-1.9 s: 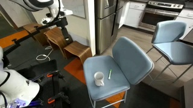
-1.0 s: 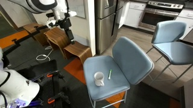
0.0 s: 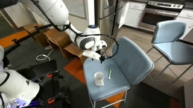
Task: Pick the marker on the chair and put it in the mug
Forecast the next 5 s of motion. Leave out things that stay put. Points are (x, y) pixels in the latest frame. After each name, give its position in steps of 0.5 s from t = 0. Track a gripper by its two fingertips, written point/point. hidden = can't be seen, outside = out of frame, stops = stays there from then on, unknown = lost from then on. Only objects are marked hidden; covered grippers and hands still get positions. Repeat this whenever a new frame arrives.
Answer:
green and white marker: (110, 74) (110, 74) (110, 74) (110, 74) (110, 74) (112, 71) (110, 67) (104, 67) (101, 68) stops
gripper: (101, 62)/(93, 60) (107, 66)/(99, 64) (112, 70)/(104, 69) (113, 72)/(106, 71) (112, 73)/(110, 72) (113, 70)/(112, 69) (113, 65)/(112, 64) (107, 65)/(106, 64) (102, 65)/(100, 64) (102, 67)/(101, 66) (104, 68)/(102, 67)

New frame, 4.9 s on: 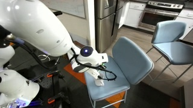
green and white marker: (100, 68) (99, 71) (97, 74) (93, 75) (93, 75) (93, 75) (93, 75) (93, 75) (93, 75) (93, 74) (94, 73)
gripper: (103, 67)/(101, 66) (106, 68)/(104, 67) (105, 66)/(99, 63) (103, 67)/(96, 62) (96, 65)/(91, 59) (94, 69)/(90, 63) (97, 73)/(95, 67) (98, 74)/(96, 69) (98, 74)/(97, 70) (99, 74)/(96, 68) (98, 74)/(97, 70)

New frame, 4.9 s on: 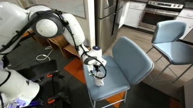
green and white marker: (93, 74) (95, 71) (97, 67) (99, 67) (101, 67) (102, 67) (103, 67) (104, 68) (102, 71) (100, 73) (99, 76)
gripper: (98, 74)/(97, 70) (98, 72)/(97, 71) (103, 67)/(102, 65) (106, 65)/(105, 63) (111, 61)/(110, 60) (105, 66)/(104, 65) (105, 67)/(104, 65) (107, 66)/(106, 65) (105, 70)/(104, 69) (104, 69)/(103, 68) (104, 71)/(102, 70)

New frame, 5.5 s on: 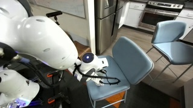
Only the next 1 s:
gripper: (103, 72)/(100, 70) (106, 73)/(99, 68) (101, 72)/(95, 65)

